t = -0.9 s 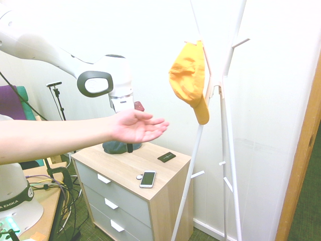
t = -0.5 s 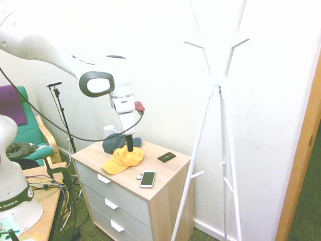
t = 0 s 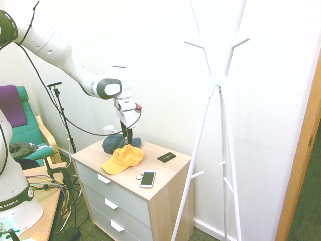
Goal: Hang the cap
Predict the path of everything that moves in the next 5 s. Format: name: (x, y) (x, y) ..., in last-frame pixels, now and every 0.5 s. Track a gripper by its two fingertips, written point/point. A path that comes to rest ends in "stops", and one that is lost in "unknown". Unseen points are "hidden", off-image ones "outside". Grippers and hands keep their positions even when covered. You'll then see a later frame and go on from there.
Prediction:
yellow cap: (124, 159) (124, 159) (124, 159) (124, 159) (124, 160) (124, 160) (125, 159) (132, 152) (145, 141) (154, 126) (161, 109)
gripper: (130, 140)/(126, 134) (128, 139)/(123, 135) (128, 143)/(122, 139) (133, 145)/(127, 141) (135, 145)/(130, 142) (134, 146)/(132, 145) (135, 147)/(135, 147) (138, 135)/(138, 135) (143, 122)/(143, 122) (155, 104)/(155, 104) (156, 80)/(156, 80)

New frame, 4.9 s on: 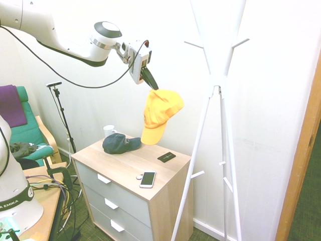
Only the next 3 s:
yellow cap: (160, 114) (162, 86) (164, 57) (166, 43) (172, 55) (174, 63) (175, 69)
gripper: (156, 87)/(156, 87) (158, 45)/(158, 45) (162, 21)/(162, 21) (159, 8)/(159, 8) (165, 23)/(165, 23) (165, 32)/(165, 32) (165, 32)/(165, 32)

